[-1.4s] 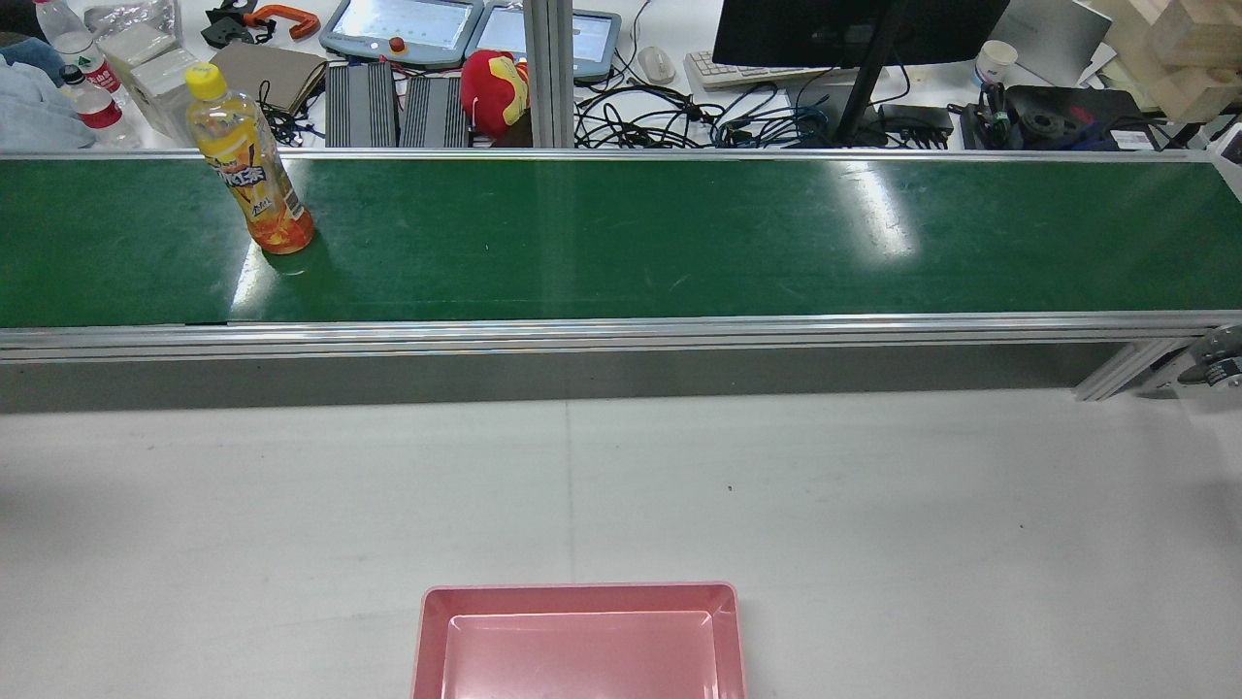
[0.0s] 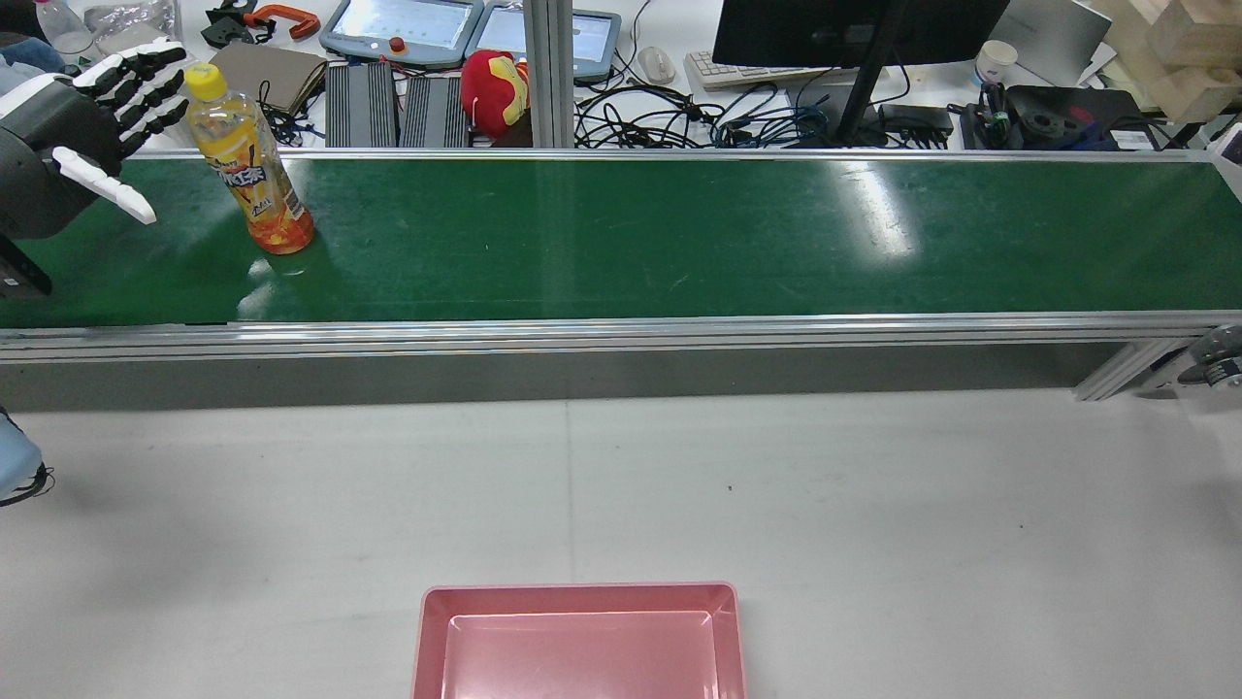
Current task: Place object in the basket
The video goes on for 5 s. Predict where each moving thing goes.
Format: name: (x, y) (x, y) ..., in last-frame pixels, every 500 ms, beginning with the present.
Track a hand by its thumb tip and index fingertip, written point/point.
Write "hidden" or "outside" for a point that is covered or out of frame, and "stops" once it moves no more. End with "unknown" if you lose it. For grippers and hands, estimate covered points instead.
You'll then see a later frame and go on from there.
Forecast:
orange drink bottle with yellow cap: (250, 165) (250, 165) (250, 165) (253, 165) (256, 165) (286, 184) (400, 298) (511, 506) (538, 590) (544, 637) (466, 691)
five-fingered robot hand: (151, 217)/(182, 50) (191, 221)/(224, 55) (233, 230)/(262, 72) (252, 216)/(279, 103) (259, 193)/(287, 140) (292, 202)/(317, 184) (404, 336)/(428, 315) (507, 562)/(530, 544) (531, 654)/(560, 628) (540, 695)/(644, 571) (495, 697)/(664, 516)

